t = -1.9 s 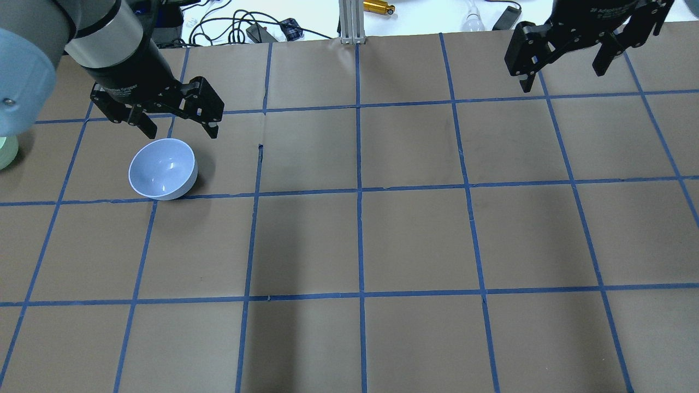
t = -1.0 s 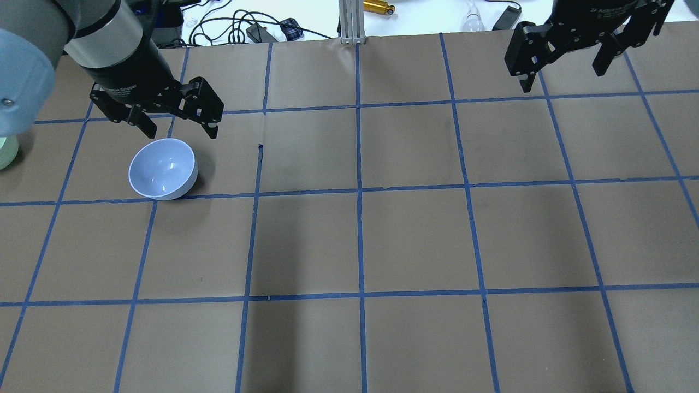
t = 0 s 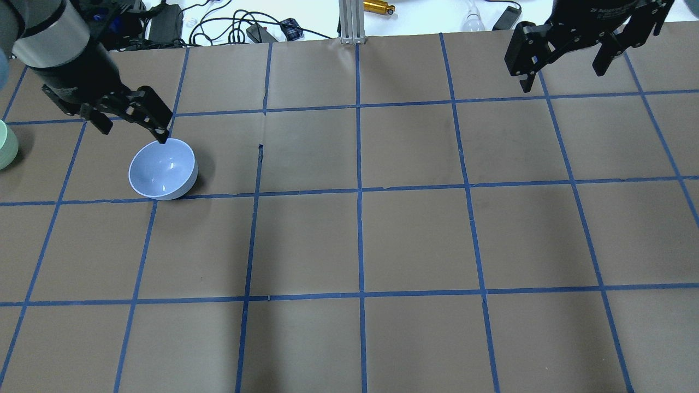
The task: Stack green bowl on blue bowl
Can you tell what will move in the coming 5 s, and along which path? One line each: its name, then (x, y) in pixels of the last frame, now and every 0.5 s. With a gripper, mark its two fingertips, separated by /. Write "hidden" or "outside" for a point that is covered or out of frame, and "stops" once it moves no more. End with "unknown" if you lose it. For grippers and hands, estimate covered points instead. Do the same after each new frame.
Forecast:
robot's left gripper: (110, 131)/(162, 139) (44, 138)/(85, 152) (2, 136)/(28, 160) outside outside outside outside outside outside outside outside

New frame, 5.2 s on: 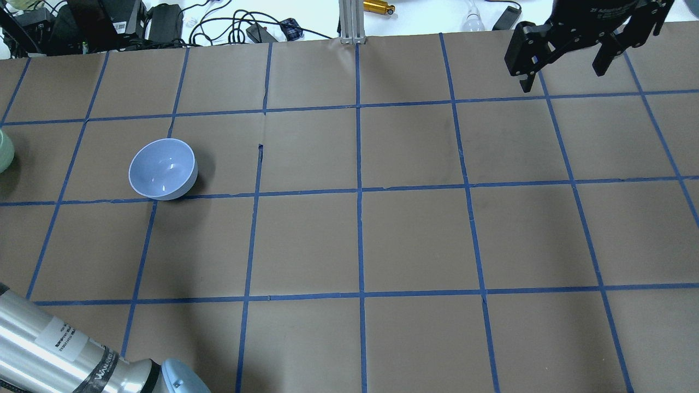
green bowl: (0, 151) (0, 151) (0, 151) (0, 150) (0, 143) (8, 128) (39, 115) (91, 125) (128, 142) (147, 149) (154, 158)
robot's left gripper: outside outside outside outside outside outside (18, 143)/(17, 146) (74, 156)/(72, 159) (109, 177)/(108, 180) (131, 179)/(130, 181) (136, 178)/(135, 181)

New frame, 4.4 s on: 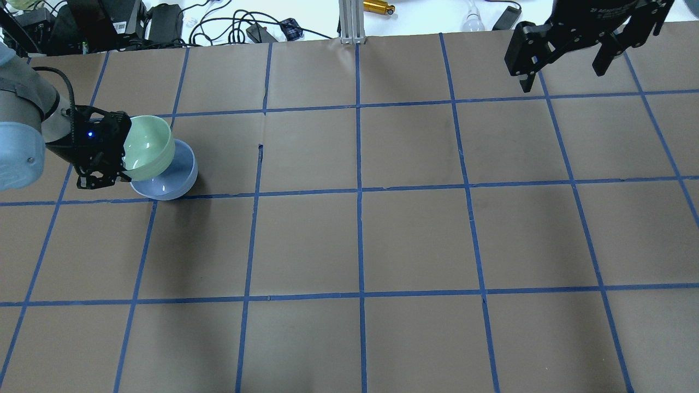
green bowl: (145, 147) (153, 156) (159, 165) stops
robot's left gripper: (128, 179)/(127, 182) (135, 179)/(135, 181) (136, 168)/(132, 186) (132, 145)/(132, 186) (144, 131)/(158, 168) (148, 135)/(181, 162) (161, 143)/(207, 158) (148, 152)/(205, 159) (150, 156)/(208, 155) (157, 154)/(214, 148) (156, 142)/(213, 136)

